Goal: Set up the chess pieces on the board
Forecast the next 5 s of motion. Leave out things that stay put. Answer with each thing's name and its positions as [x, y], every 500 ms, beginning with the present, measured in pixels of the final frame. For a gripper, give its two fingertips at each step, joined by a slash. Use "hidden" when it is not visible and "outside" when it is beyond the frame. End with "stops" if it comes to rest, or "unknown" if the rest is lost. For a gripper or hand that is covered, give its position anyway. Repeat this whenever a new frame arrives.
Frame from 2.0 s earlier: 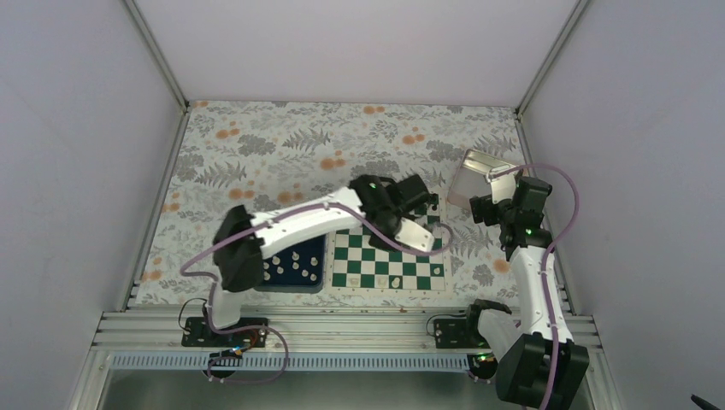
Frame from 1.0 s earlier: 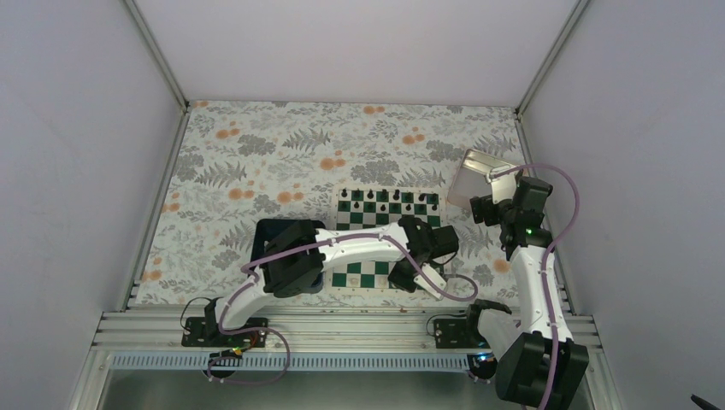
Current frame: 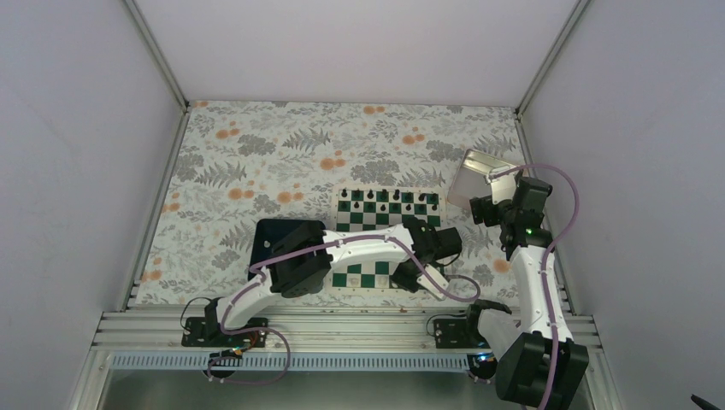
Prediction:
robot's left gripper: [412, 283]/[409, 287] [414, 264]/[408, 276] [361, 203]/[359, 222] [299, 227]/[299, 242] [309, 250]/[309, 264] [316, 251]/[316, 264] [316, 255]/[316, 266] [316, 260]/[316, 263] [329, 227]/[329, 230] [411, 251]/[410, 253] [451, 281]/[449, 283]

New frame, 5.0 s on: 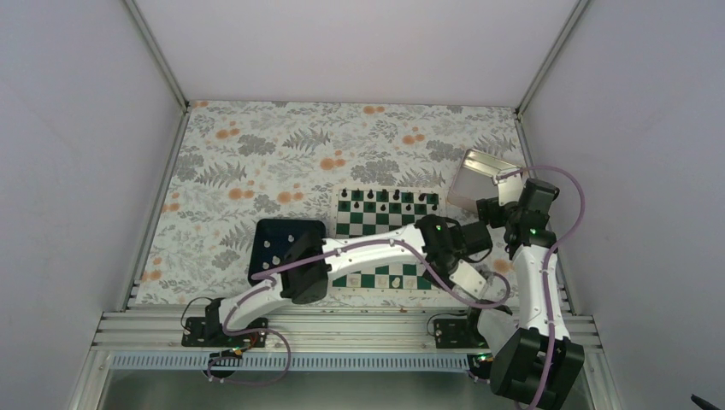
robot's left gripper: [451, 279]/[450, 281] [439, 287]/[438, 289] [439, 282]/[438, 285] [441, 283]/[439, 285] [441, 281]/[437, 288] [441, 267]/[435, 278] [328, 227]/[326, 242] [290, 245]/[291, 258] [294, 249]/[294, 260] stops

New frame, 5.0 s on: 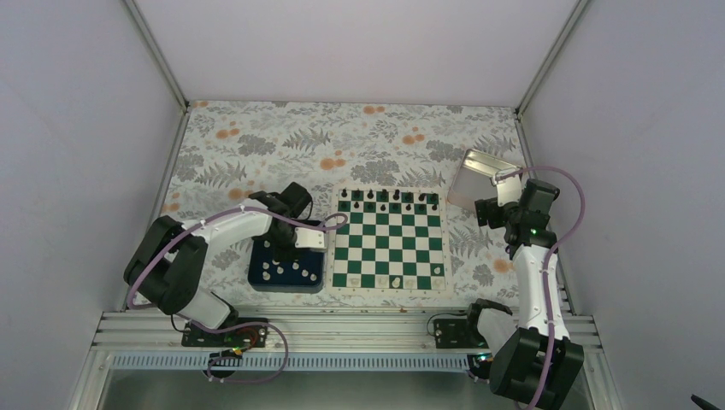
robot's left gripper: [297, 254]/[297, 257] [327, 213]/[327, 214] [409, 241]/[408, 242] [430, 278]/[429, 279] [427, 285]/[426, 286] [426, 286]/[425, 287] [430, 283]/[429, 285] [429, 284]/[428, 285] [429, 277]/[424, 285] [367, 220]/[363, 232] [278, 241]/[278, 252]

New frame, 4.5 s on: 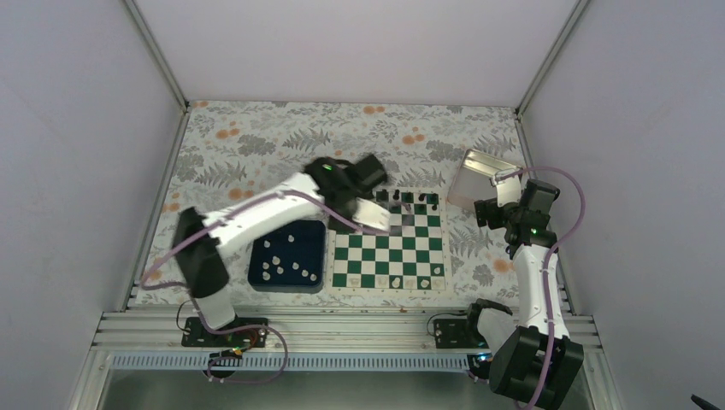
robot's left gripper: [354, 214]/[351, 226] [277, 243]/[278, 254] [279, 251]/[280, 262] [278, 253]/[279, 264] [277, 257]/[277, 259] [307, 224]/[307, 226] [364, 254]/[364, 257] [372, 270]/[372, 273] [369, 280]/[368, 282] stops

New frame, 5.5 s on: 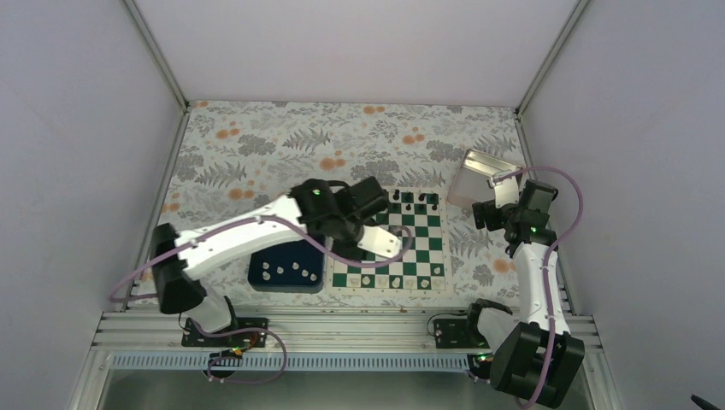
robot's left gripper: [368, 238]/[364, 253] [286, 239]/[286, 253] [286, 237]/[287, 250] [288, 230]/[289, 243] [292, 229]/[294, 241] [292, 232]/[293, 238] [292, 236]/[293, 237] [324, 218]/[324, 220] [340, 258]/[339, 260] [342, 263]/[342, 266] [342, 263]/[341, 268]

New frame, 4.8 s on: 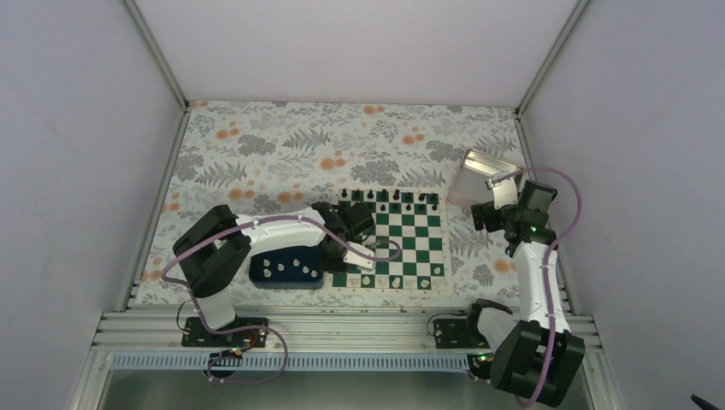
robot's left gripper: [342, 265]/[341, 268] [341, 261]/[339, 267] [318, 233]/[318, 244] [291, 254]/[291, 265] [296, 255]/[297, 266] [295, 255]/[296, 263] [297, 256]/[297, 258] [340, 212]/[340, 215] [384, 238]/[383, 241] [383, 257]/[382, 260] [382, 266]/[381, 269]

